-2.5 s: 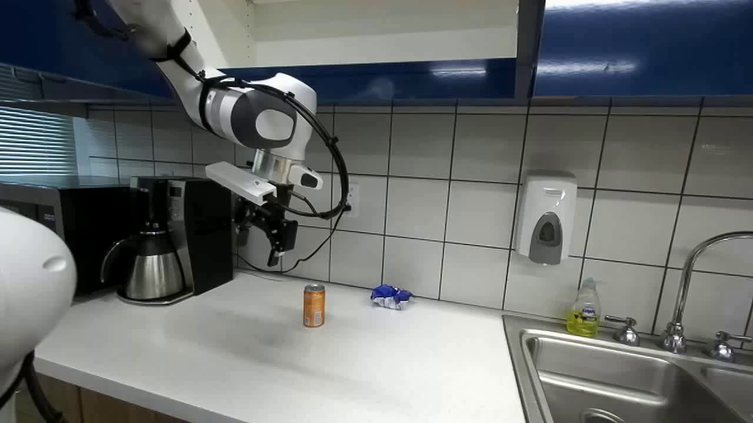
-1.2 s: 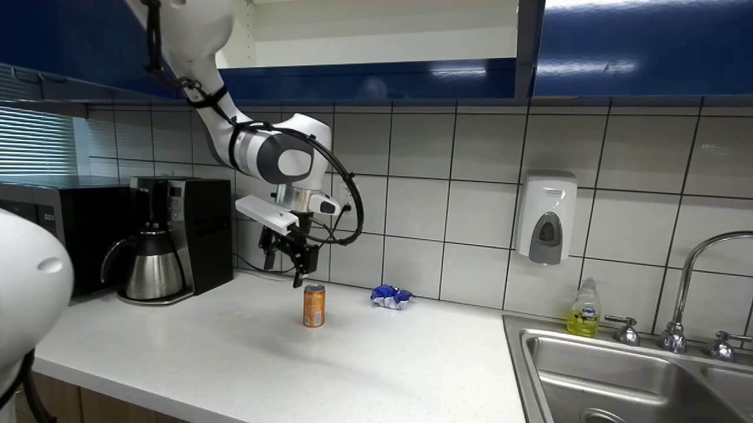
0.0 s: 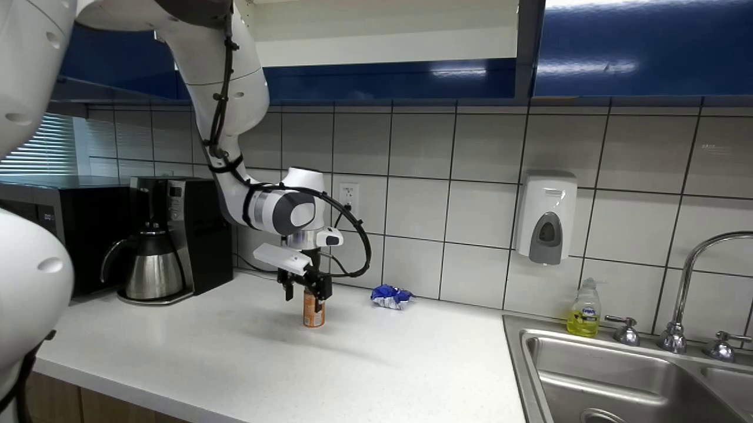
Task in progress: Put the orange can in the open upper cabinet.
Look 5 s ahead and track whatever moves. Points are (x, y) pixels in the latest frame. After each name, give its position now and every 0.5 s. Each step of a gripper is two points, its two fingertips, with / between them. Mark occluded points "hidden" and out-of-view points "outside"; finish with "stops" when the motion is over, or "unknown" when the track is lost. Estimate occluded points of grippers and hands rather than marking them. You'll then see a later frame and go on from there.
orange can: (314, 305) (314, 305) (314, 305) (314, 305) (314, 305) (315, 305) (314, 305) (311, 299) (306, 288) (297, 275) (281, 260)
gripper: (318, 310)/(290, 300) (321, 313)/(294, 304) (323, 309)/(296, 301) (326, 309)/(300, 301) (328, 309)/(301, 302) (325, 310)/(304, 304) (324, 308)/(307, 303) (320, 307)/(302, 302) (315, 295)/(297, 291) (309, 280)/(291, 275) (291, 269)/(272, 265)

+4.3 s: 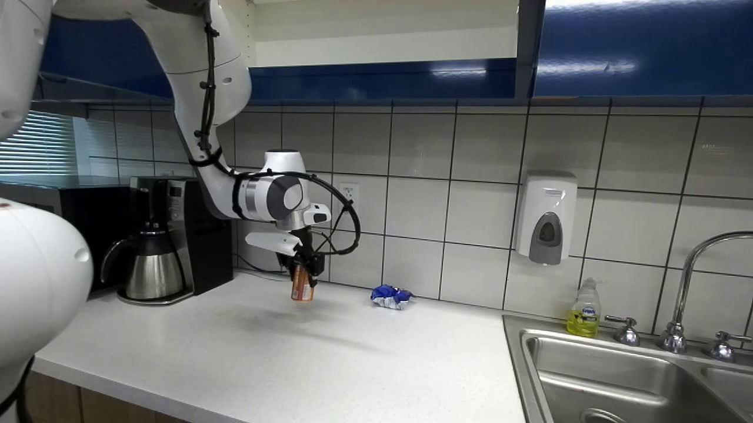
orange can: (304, 280) (288, 269) (272, 249) (262, 204) (253, 159) (248, 118) (252, 88) (257, 65) (263, 51) (268, 37) (275, 33)
gripper: (313, 285)/(295, 281) (299, 276)/(280, 272) (284, 254)/(264, 250) (272, 218)/(252, 214) (265, 168)/(244, 165) (261, 122)/(241, 120) (265, 92)/(245, 91) (269, 66)/(251, 66) (274, 52)/(258, 54) (278, 38)/(263, 41) (286, 34)/(271, 37)

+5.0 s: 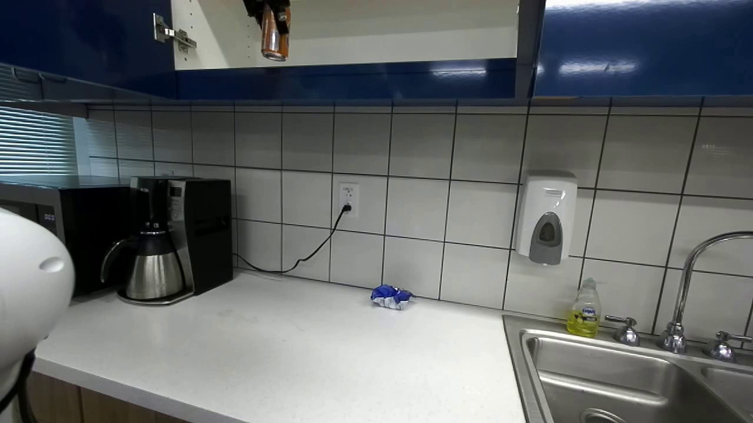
orange can: (275, 33) (287, 38) (295, 42) (302, 46) stops
gripper: (286, 34)/(271, 37) (297, 40)/(282, 44) (305, 43)/(291, 47) (311, 48)/(298, 51) (315, 43)/(295, 48) (314, 39)/(294, 44) (311, 32)/(290, 37) (301, 26)/(279, 31) (284, 38)/(260, 41) (272, 79)/(246, 80) (258, 152)/(229, 148)

